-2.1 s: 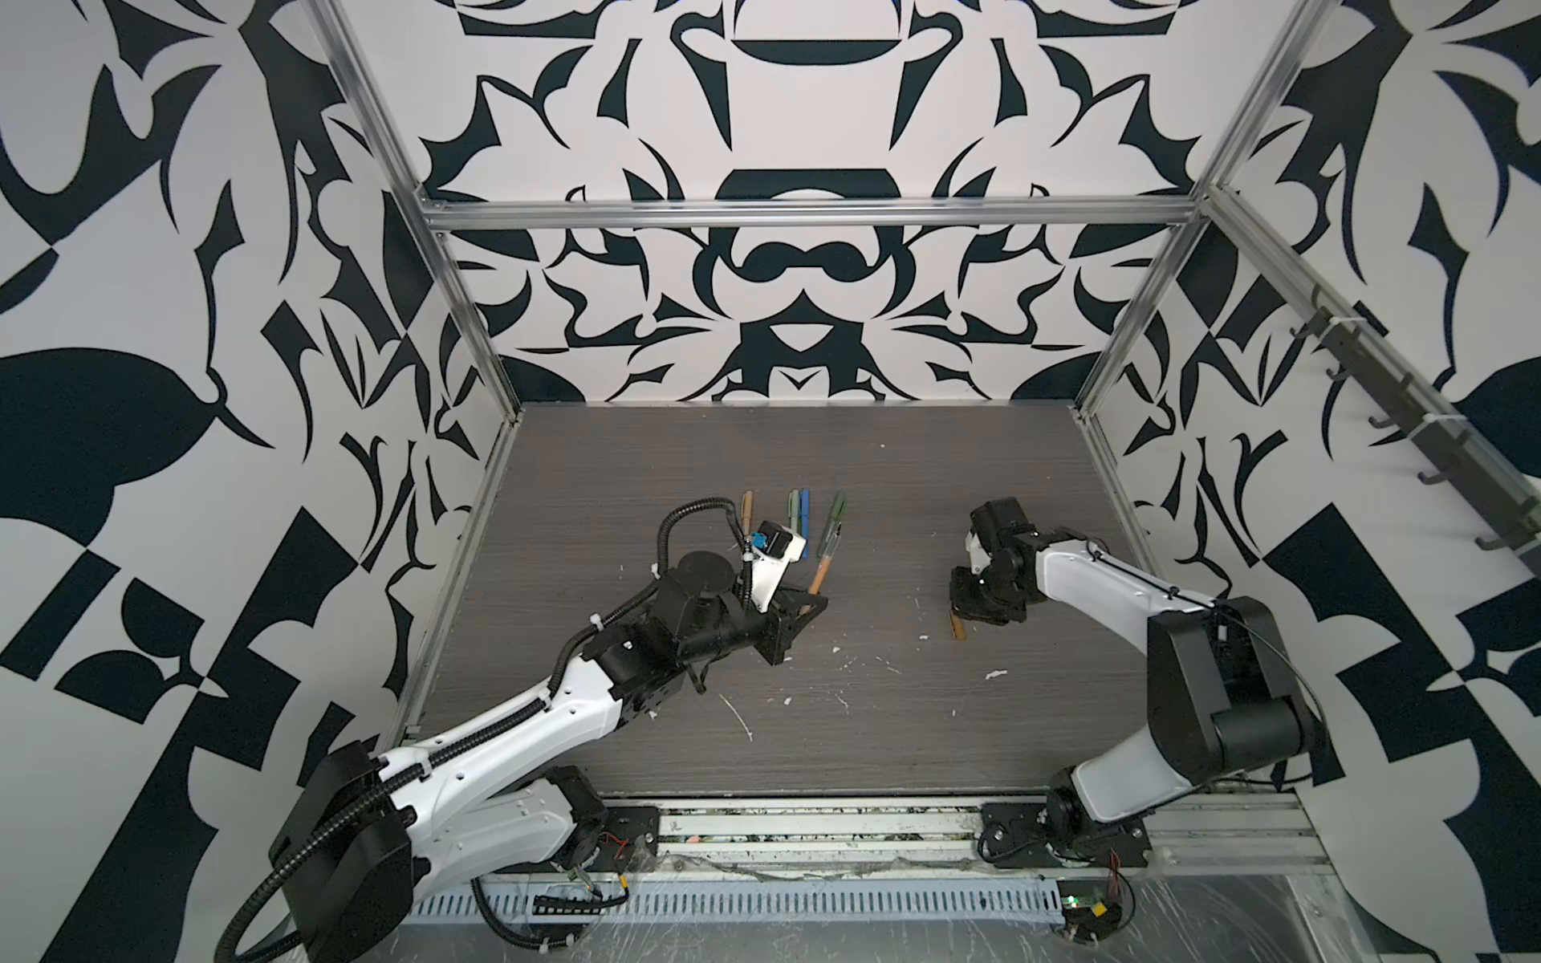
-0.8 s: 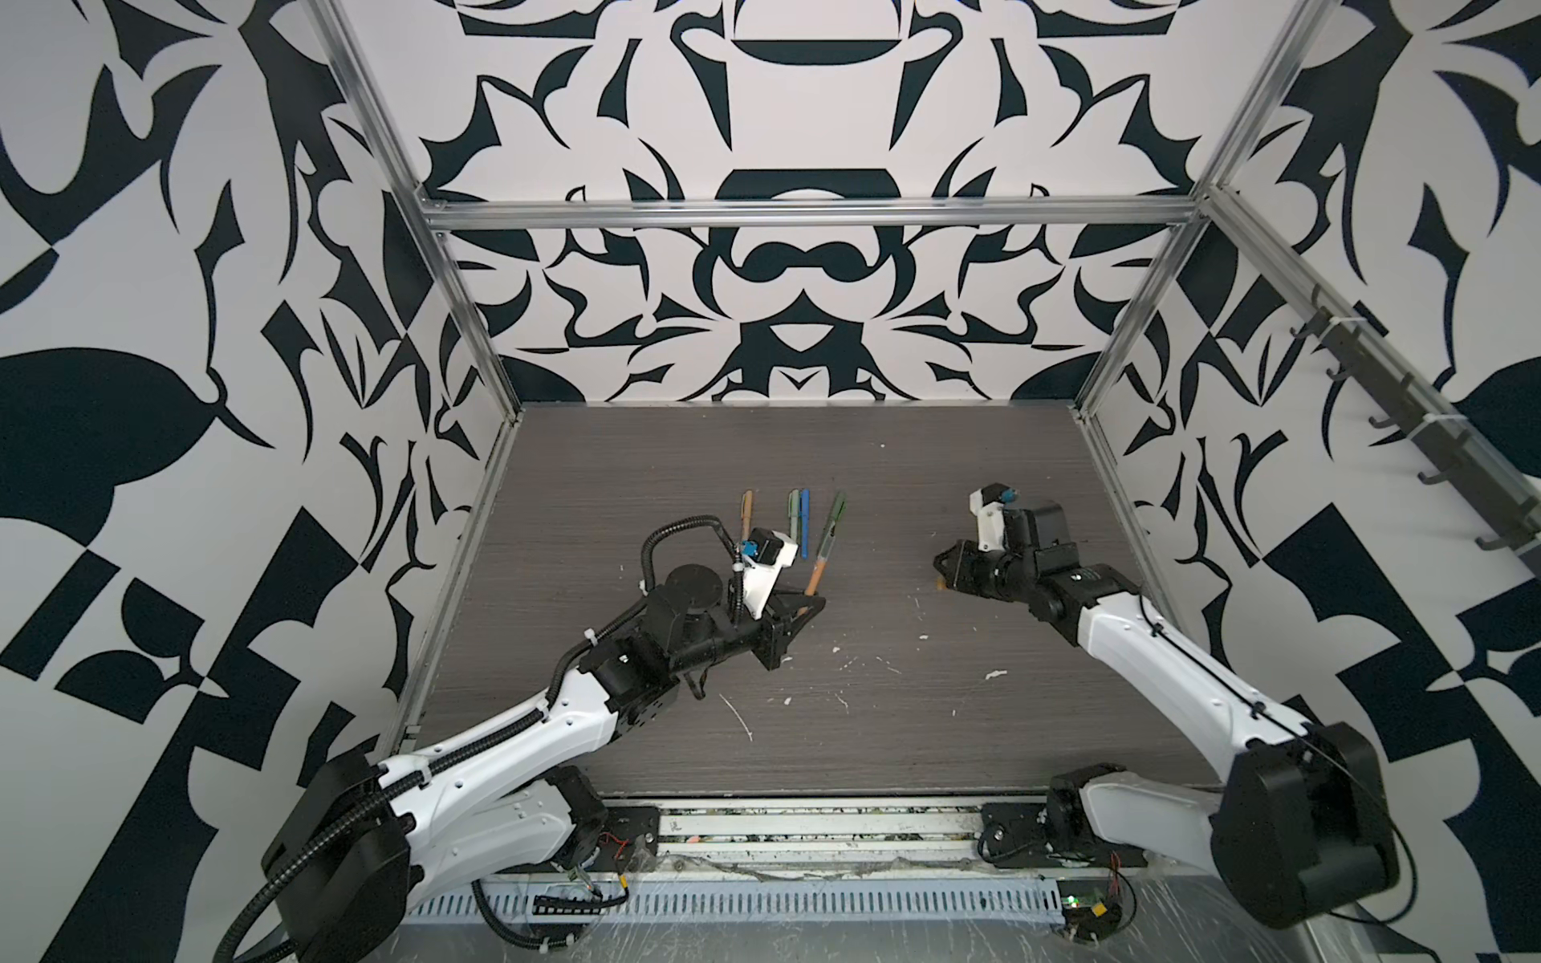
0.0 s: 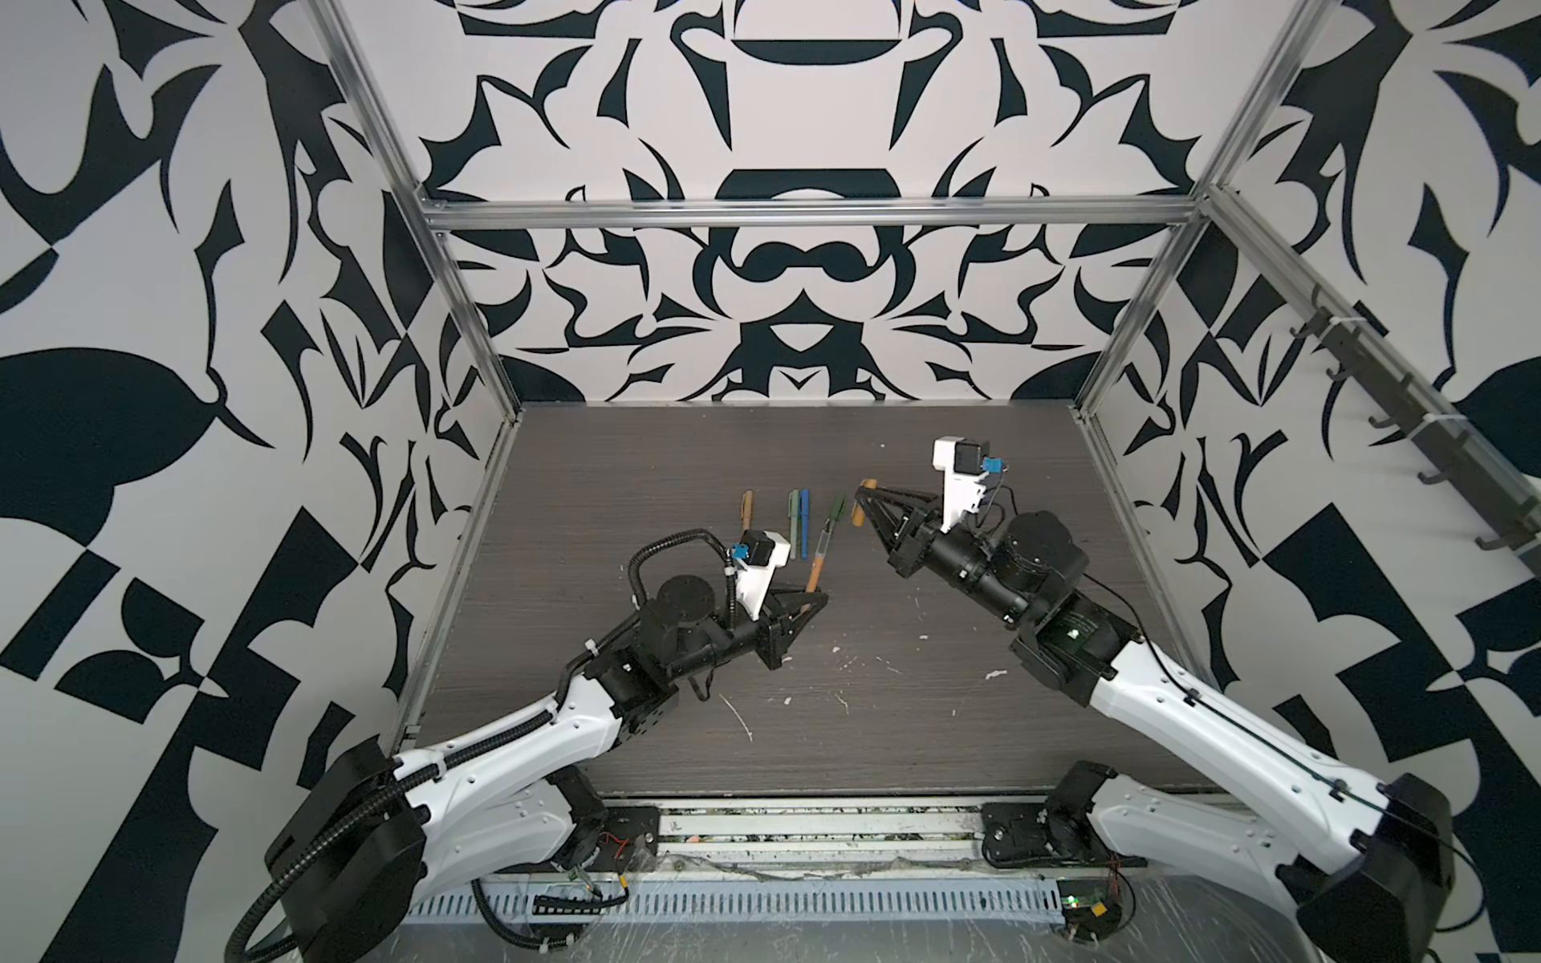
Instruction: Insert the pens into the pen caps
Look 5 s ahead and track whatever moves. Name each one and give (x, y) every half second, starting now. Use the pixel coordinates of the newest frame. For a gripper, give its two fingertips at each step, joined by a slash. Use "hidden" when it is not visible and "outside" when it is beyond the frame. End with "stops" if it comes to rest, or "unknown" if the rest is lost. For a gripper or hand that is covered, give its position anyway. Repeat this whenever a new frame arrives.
orange pen cap: (862, 503) (848, 500) (840, 502) (837, 507) stops
robot's right gripper: (862, 489)/(866, 488) (847, 483)/(851, 481) (836, 490)/(841, 488) (834, 495)/(838, 493) (832, 504)/(836, 502) (836, 507)/(840, 505) (836, 515)/(840, 514) (829, 519)/(833, 517) (839, 537)/(849, 532) (866, 491)/(871, 489) (835, 488)/(849, 485)

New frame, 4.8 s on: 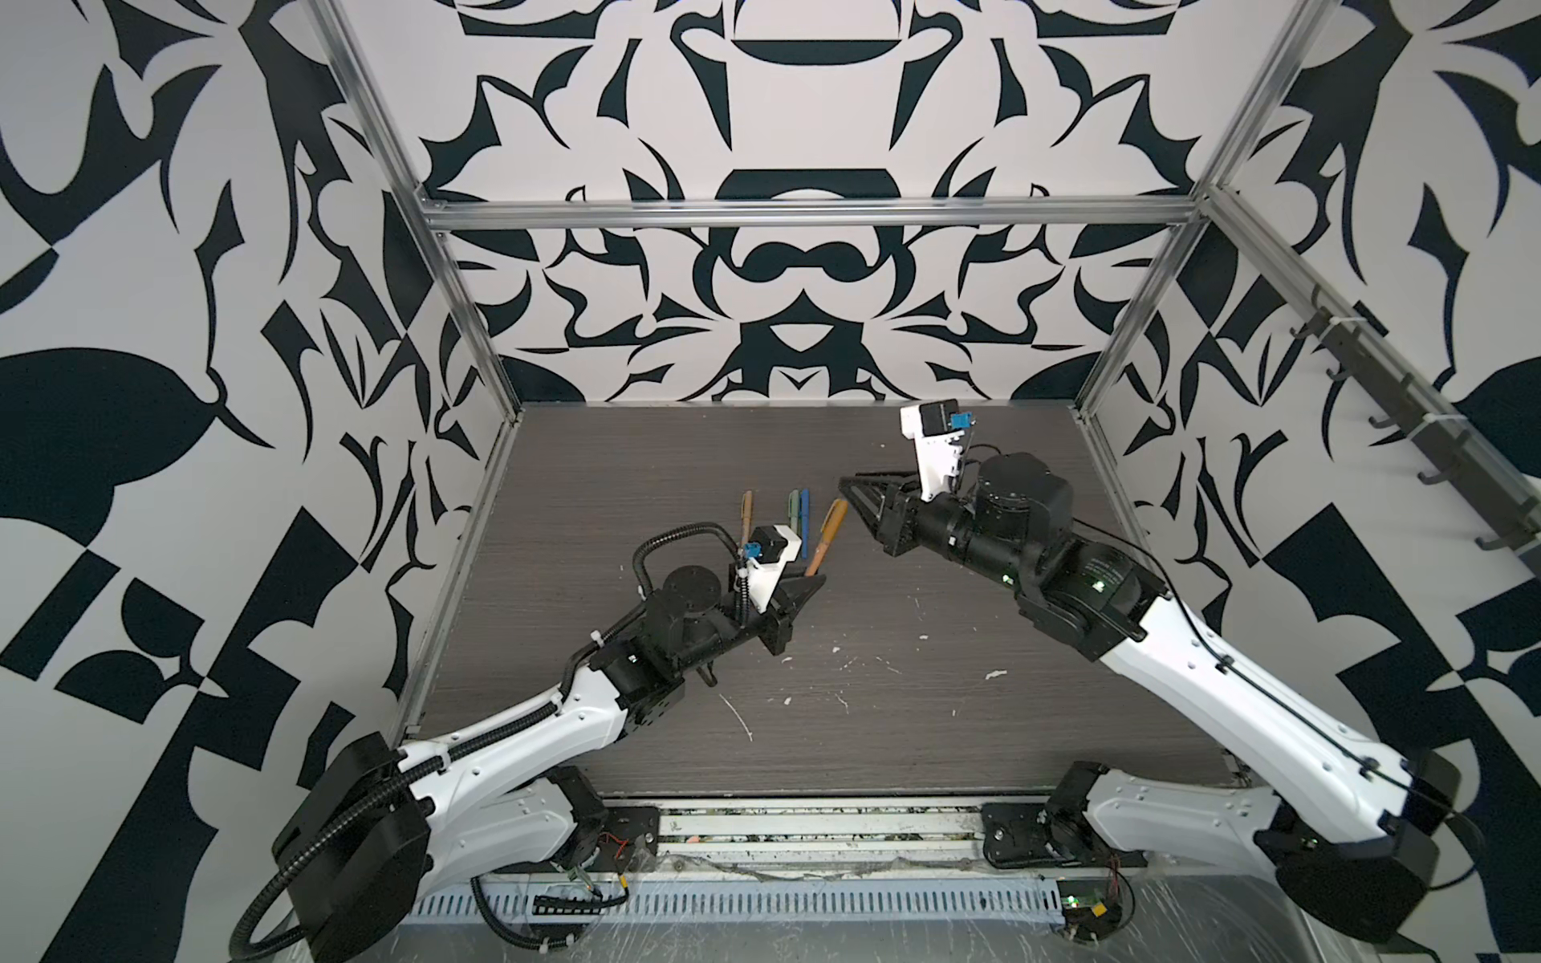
orange pen: (819, 554) (819, 554) (821, 551) (825, 542) (829, 533) (832, 528) (835, 533) (809, 554) (798, 520) hidden hidden
orange pen cap: (836, 515) (836, 518) (833, 520) (837, 511) (843, 503) (845, 501) (847, 508) (821, 522) (806, 486) (781, 482) hidden
robot's left gripper: (818, 573)/(823, 578) (818, 573)/(822, 579) (819, 570)/(824, 575) (821, 560)/(826, 565) (826, 545)/(831, 550) (831, 542)/(836, 546) (833, 542)/(837, 547) (808, 580)/(813, 584) (794, 547)/(799, 549) (775, 547)/(780, 547) (772, 556)/(777, 555)
robot's right gripper: (841, 483)/(854, 479) (833, 491)/(843, 489) (831, 498)/(836, 496) (832, 492)/(837, 491) (842, 483)/(846, 482) (843, 483)/(848, 483) (848, 480)/(852, 479) (850, 555)/(864, 551) (875, 556)/(891, 553) (893, 562)/(911, 560) (911, 574)/(929, 573)

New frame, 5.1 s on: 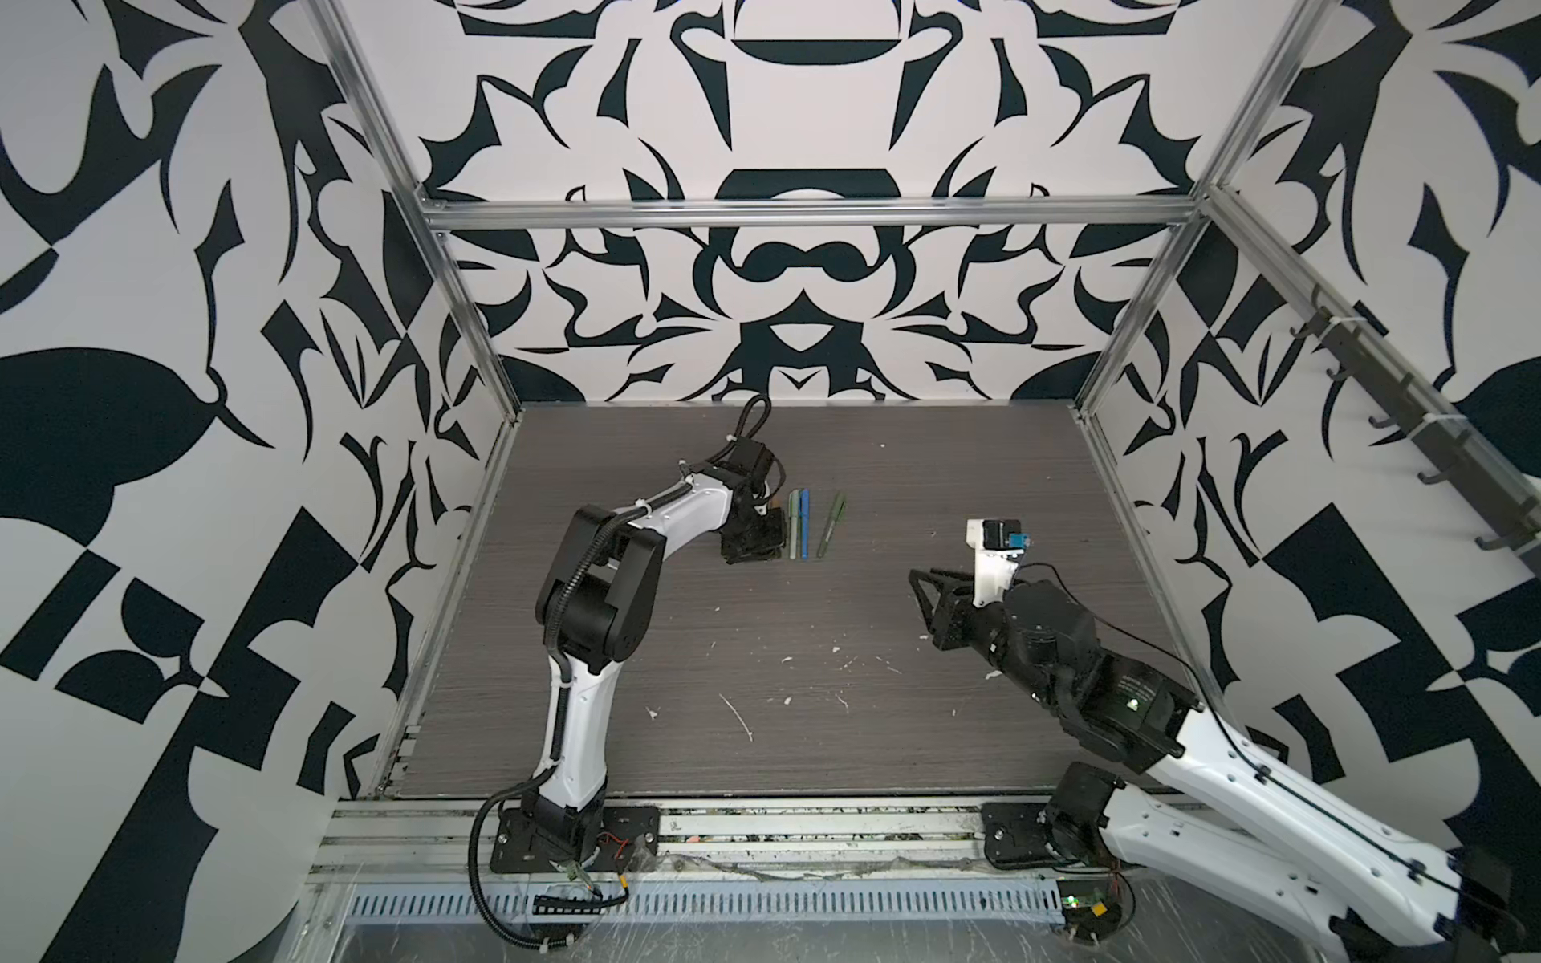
robot's left gripper: (773, 556)/(779, 555) (780, 547)/(785, 546) (781, 548)/(787, 547) (780, 544)/(789, 541) (758, 495)/(785, 495) (677, 556)/(735, 551) (657, 558)/(717, 566) (582, 540)/(644, 540) stops
robot's right gripper: (912, 574)/(929, 573) (912, 575)/(930, 573) (913, 575)/(932, 574) (911, 577)/(929, 576) (912, 571)/(942, 568) (878, 575)/(941, 558) (871, 576)/(933, 553) (863, 589)/(921, 564) (858, 594)/(915, 566) (927, 566)/(990, 555) (954, 572)/(1015, 562)

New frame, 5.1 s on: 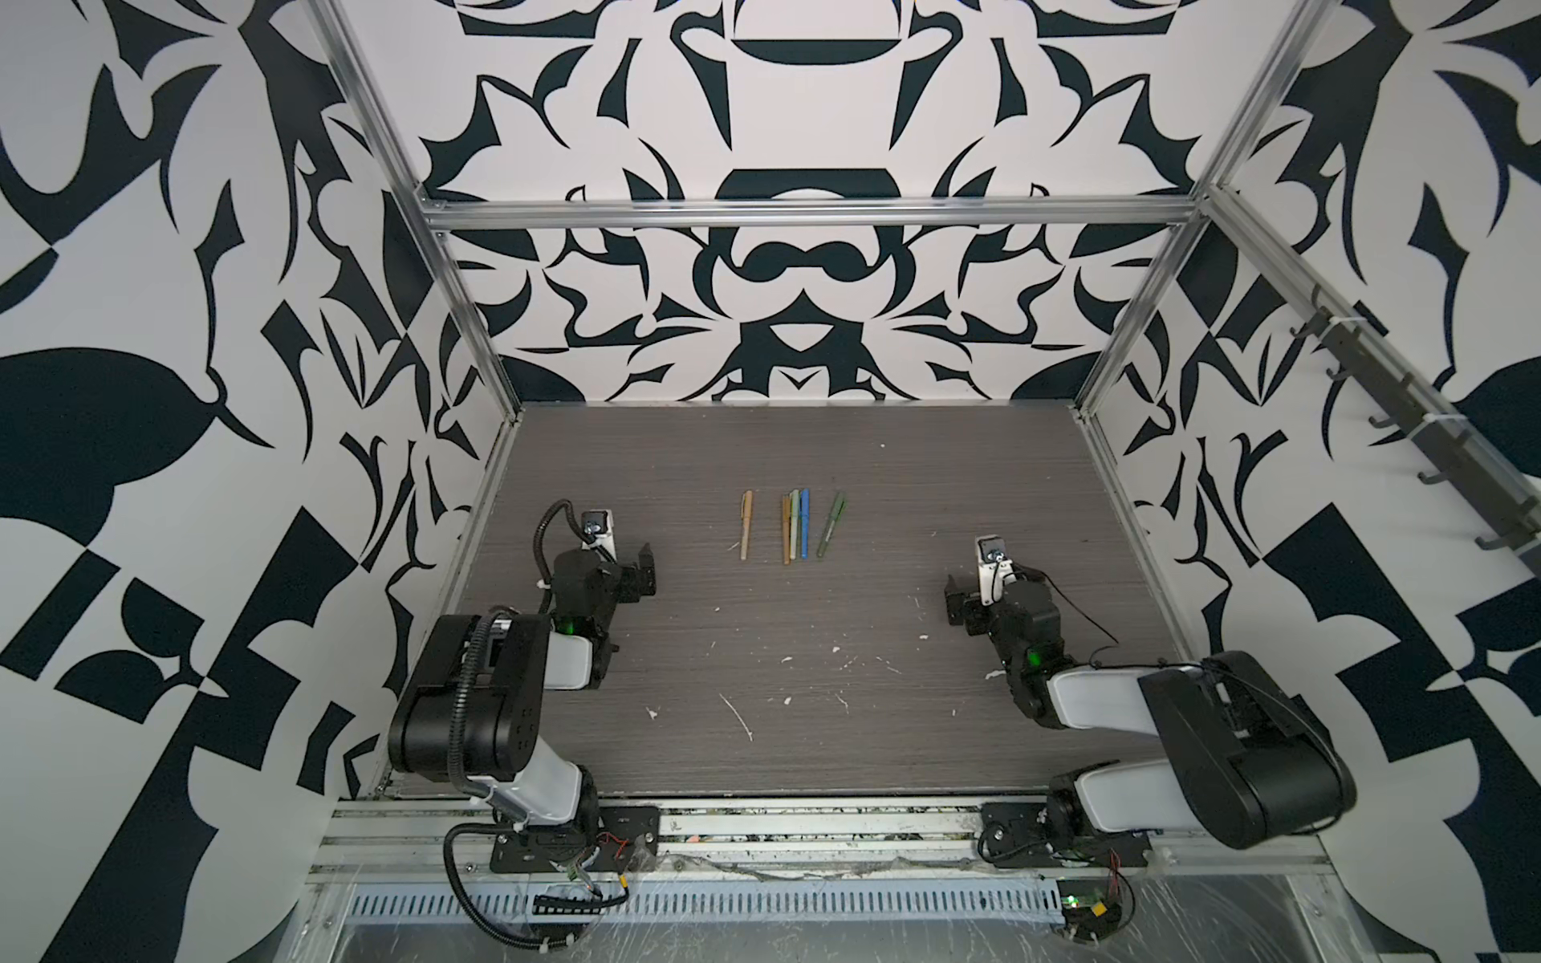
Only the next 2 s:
robot's right gripper: (953, 578)/(1013, 567) (980, 538)/(1041, 540) stops

